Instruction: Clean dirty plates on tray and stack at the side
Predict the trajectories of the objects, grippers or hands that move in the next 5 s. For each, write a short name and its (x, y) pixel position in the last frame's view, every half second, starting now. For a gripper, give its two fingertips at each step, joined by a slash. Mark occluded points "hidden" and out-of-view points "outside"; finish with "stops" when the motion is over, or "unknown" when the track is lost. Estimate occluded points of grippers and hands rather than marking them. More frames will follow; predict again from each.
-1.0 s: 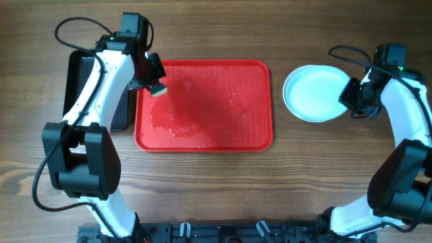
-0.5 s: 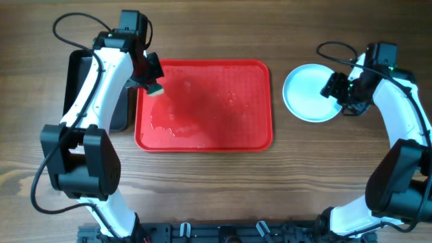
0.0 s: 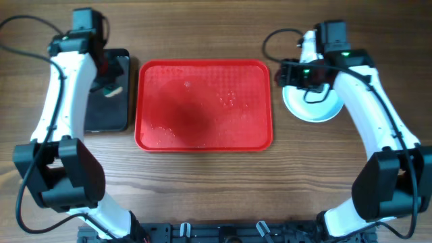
green and yellow sponge: (112, 89) (106, 102) (104, 96) stops
robot's left gripper: (106, 82)/(106, 81) (93, 94)/(103, 89) (76, 92)/(106, 76) (55, 66)/(90, 46) (55, 66)/(90, 46) (56, 66)/(90, 46) (56, 66)/(90, 47) (56, 66)/(91, 47) (56, 66)/(91, 47) (56, 66)/(91, 47) (54, 74)/(91, 54)
robot's right gripper: (275, 78)/(297, 82) (260, 83)/(283, 84) (262, 79)/(287, 80) (287, 55)/(328, 53) (300, 74)/(345, 71) (320, 91)/(365, 86) (302, 119)/(339, 112) (296, 127)/(331, 121) stops

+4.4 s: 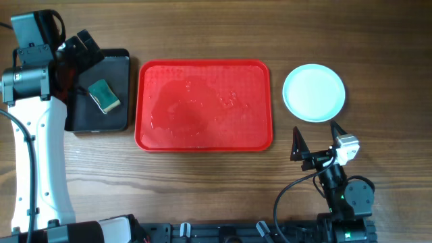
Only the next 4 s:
robot's left gripper: (56, 66)/(91, 47) (54, 69)/(91, 49) (89, 105)/(127, 101) (100, 123)/(136, 119) (104, 130)/(139, 126) stops

